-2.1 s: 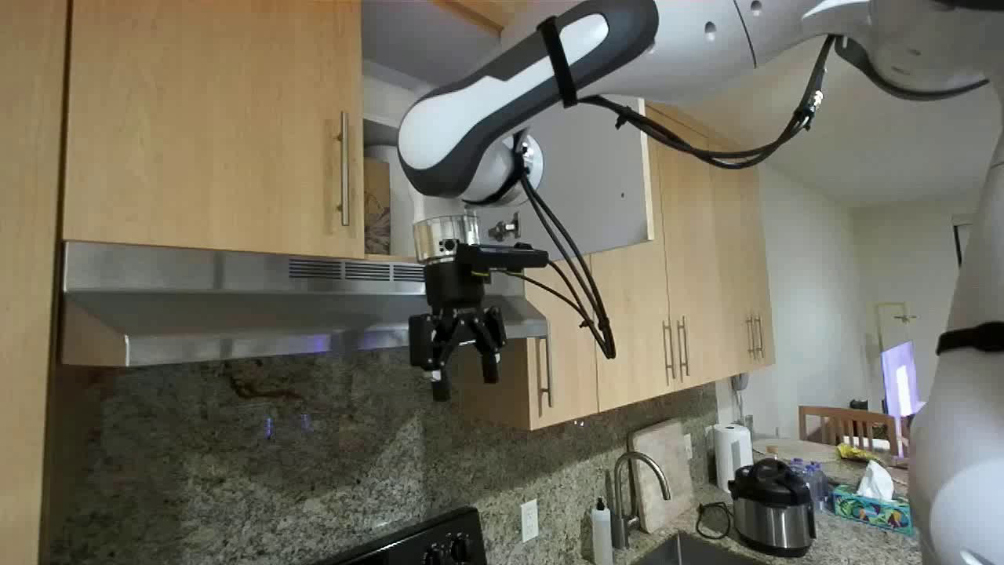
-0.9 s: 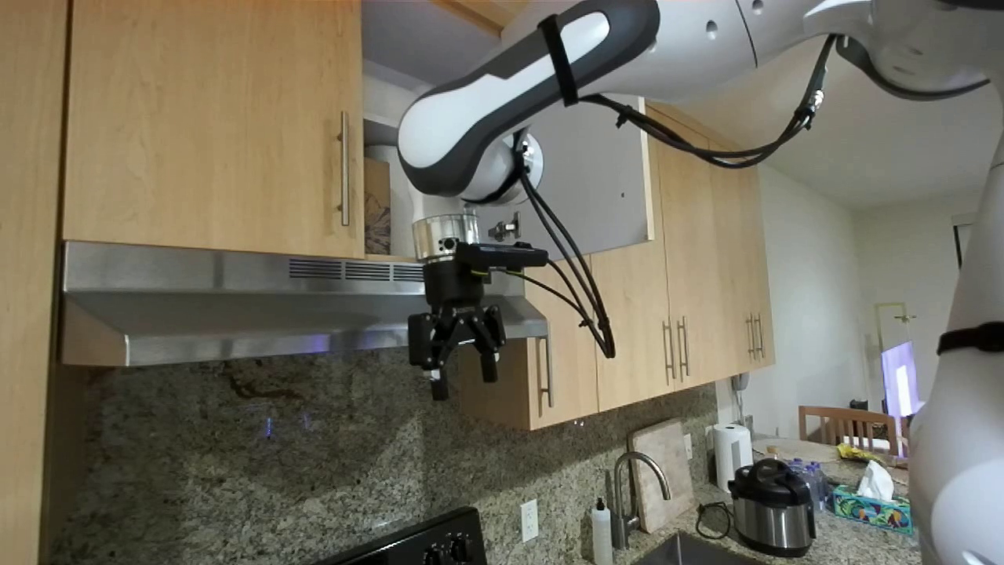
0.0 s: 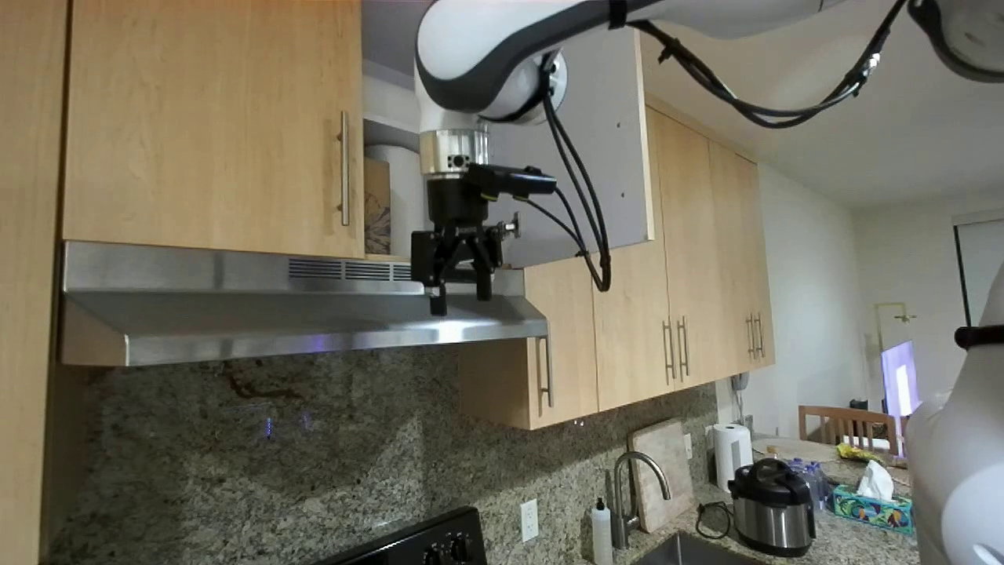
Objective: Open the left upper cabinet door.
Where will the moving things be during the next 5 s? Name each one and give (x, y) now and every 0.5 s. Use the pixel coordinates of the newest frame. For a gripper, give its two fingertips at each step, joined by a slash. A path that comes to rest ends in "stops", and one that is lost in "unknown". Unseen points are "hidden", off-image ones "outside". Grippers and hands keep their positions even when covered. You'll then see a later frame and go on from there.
gripper: (483, 301)/(441, 315) (450, 232)/(405, 239) (398, 177)/(347, 176) (394, 174)/(343, 172) (367, 150)/(319, 141) (358, 150)/(312, 140) (353, 160)/(308, 151) (363, 159)/(321, 150) (355, 171)/(315, 162) (350, 173)/(314, 161) (345, 175)/(312, 159)

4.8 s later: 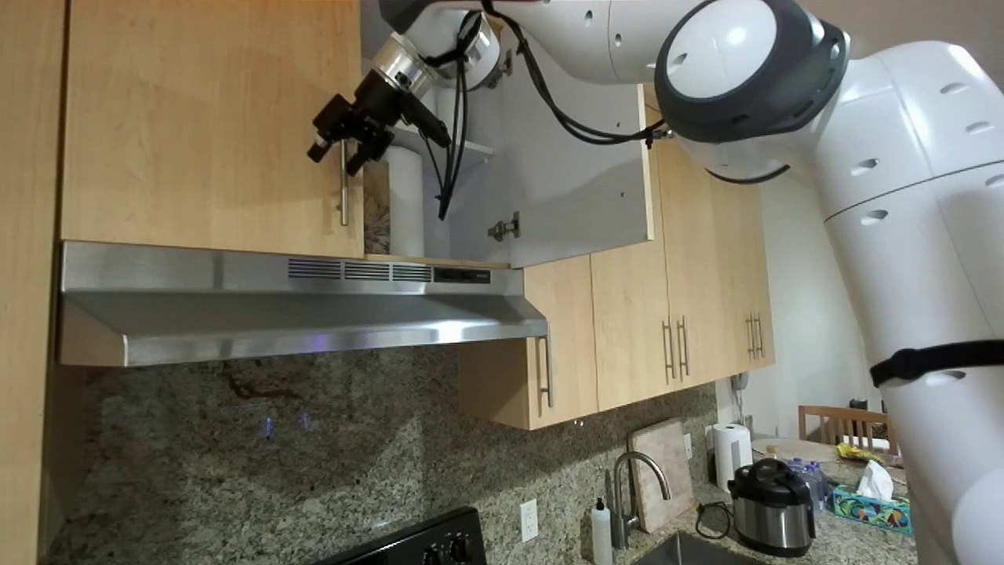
gripper: (347, 174)/(314, 160) (343, 175)/(314, 156) (344, 171)/(321, 151) (345, 167)/(322, 147) (345, 148)/(319, 132) (348, 130)/(314, 116) (345, 114)/(307, 94) (338, 98)/(290, 74) (329, 83)/(273, 57) (315, 66)/(248, 35) (291, 42)/(206, 5)

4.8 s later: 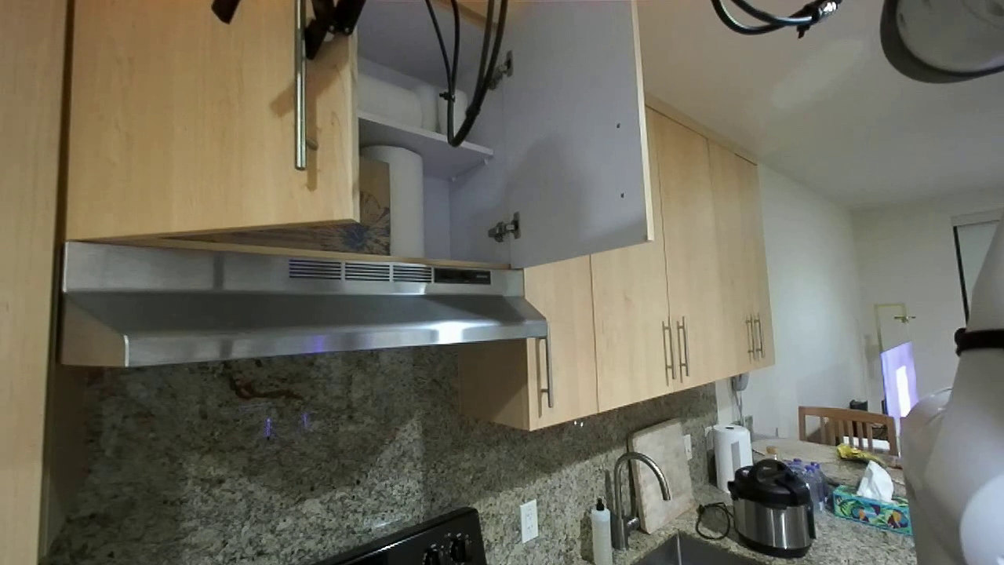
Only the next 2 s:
wooden cabinet door with metal handle: (212, 111) (205, 110) (198, 108) (191, 107) (185, 105)
gripper: (302, 52)/(223, 17) (278, 31)/outside (264, 20)/outside (259, 15)/outside outside

